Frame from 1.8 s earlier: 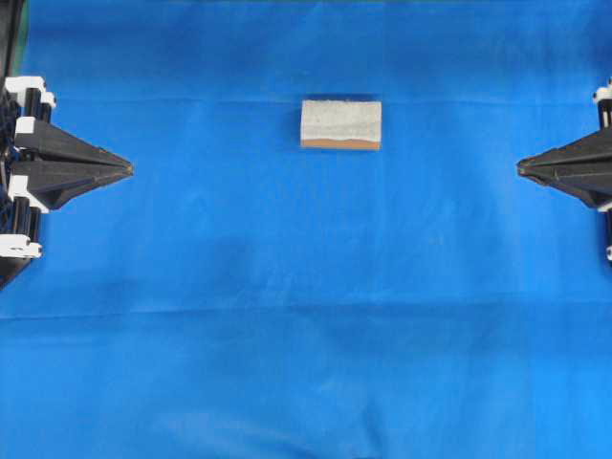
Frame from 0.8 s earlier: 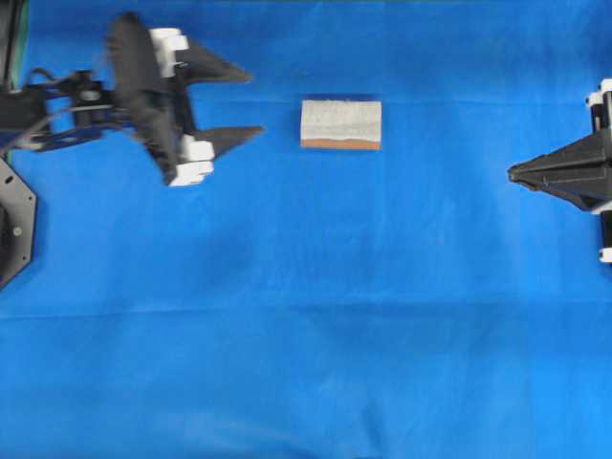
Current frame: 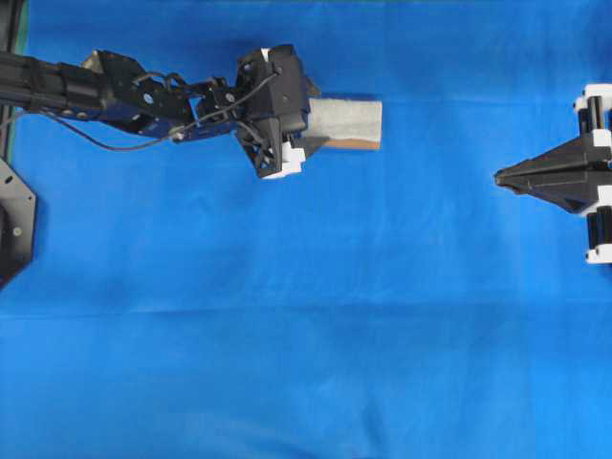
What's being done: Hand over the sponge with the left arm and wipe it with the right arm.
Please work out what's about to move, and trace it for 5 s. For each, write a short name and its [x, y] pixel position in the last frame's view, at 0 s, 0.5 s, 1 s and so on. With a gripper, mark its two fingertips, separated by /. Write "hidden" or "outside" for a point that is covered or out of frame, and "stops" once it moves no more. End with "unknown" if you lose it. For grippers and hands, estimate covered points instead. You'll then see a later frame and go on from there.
grey and orange sponge: [340, 124] [342, 125] [331, 119] [329, 168] [324, 206] [324, 204] [324, 203] [323, 203] [321, 203] [318, 203] [316, 203]
robot's left gripper: [320, 86]/[330, 146] [319, 98]/[326, 136] [313, 102]/[320, 128] [310, 147]/[314, 177] [304, 183]/[308, 214] [304, 179]/[308, 210] [304, 179]/[308, 210] [303, 179]/[307, 210] [304, 181]/[307, 207] stops
robot's right gripper: [504, 192]/[503, 170] [501, 185]/[500, 164] [499, 186]/[498, 165] [496, 178]/[495, 156] [484, 181]/[484, 161] [428, 212]/[426, 175] [351, 235]/[352, 164] [333, 229]/[338, 163] [330, 233]/[335, 168] [326, 235]/[331, 174] [330, 218]/[332, 193]

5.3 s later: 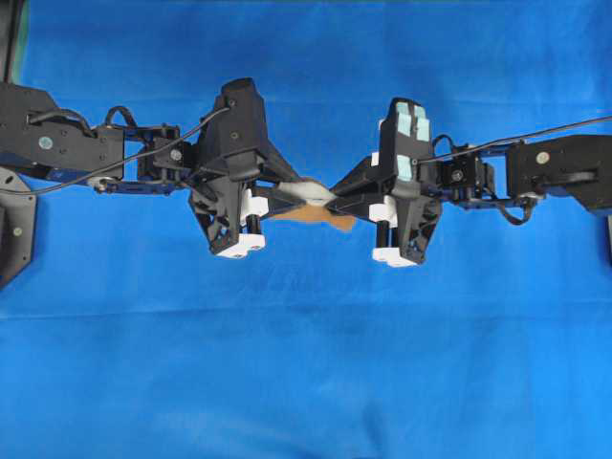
grey and orange sponge: [317, 203] [336, 201] [337, 211] [336, 221] [339, 179] [342, 137] [331, 190] [330, 249] [330, 250] [330, 260] [329, 270]
robot's left gripper: [305, 183]/[307, 203] [256, 166]/[260, 226] [220, 159]/[221, 223] stops
robot's right gripper: [332, 218]/[333, 192] [353, 216]/[355, 190] [355, 218]/[356, 191] [348, 235]/[350, 211] [345, 213]/[348, 191] [357, 138]/[364, 116] [344, 225]/[346, 202] [348, 291]/[346, 266] [356, 159]/[361, 137] [351, 184]/[355, 161] [349, 296]/[347, 271]

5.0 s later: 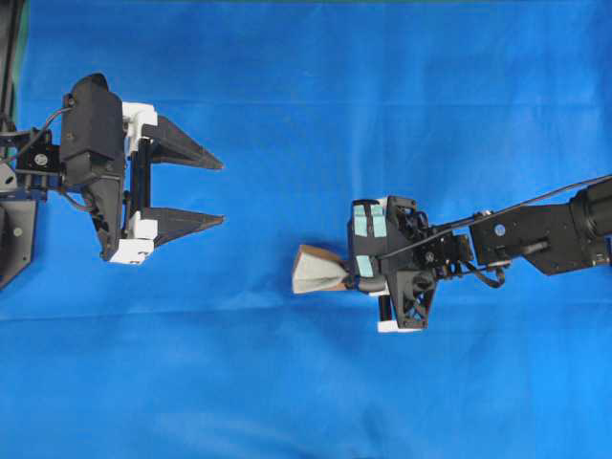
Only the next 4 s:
grey and orange sponge: [329, 271] [331, 224] [333, 178] [332, 180] [332, 177] stops
robot's left gripper: [219, 161]/[221, 223] [220, 162]/[222, 224] [220, 162]/[222, 224] [220, 162]/[222, 224] [220, 162]/[222, 224] [220, 162]/[222, 224] [217, 161]/[218, 223] [147, 145]/[144, 212] [89, 154]/[83, 219]
robot's right gripper: [349, 296]/[347, 271] [345, 201]/[348, 178] [349, 196]/[351, 173] [347, 203]/[350, 178] [348, 214]/[354, 156] [368, 196]/[375, 128] [379, 198]/[386, 129] [484, 186]/[490, 109] [546, 204]/[551, 133]

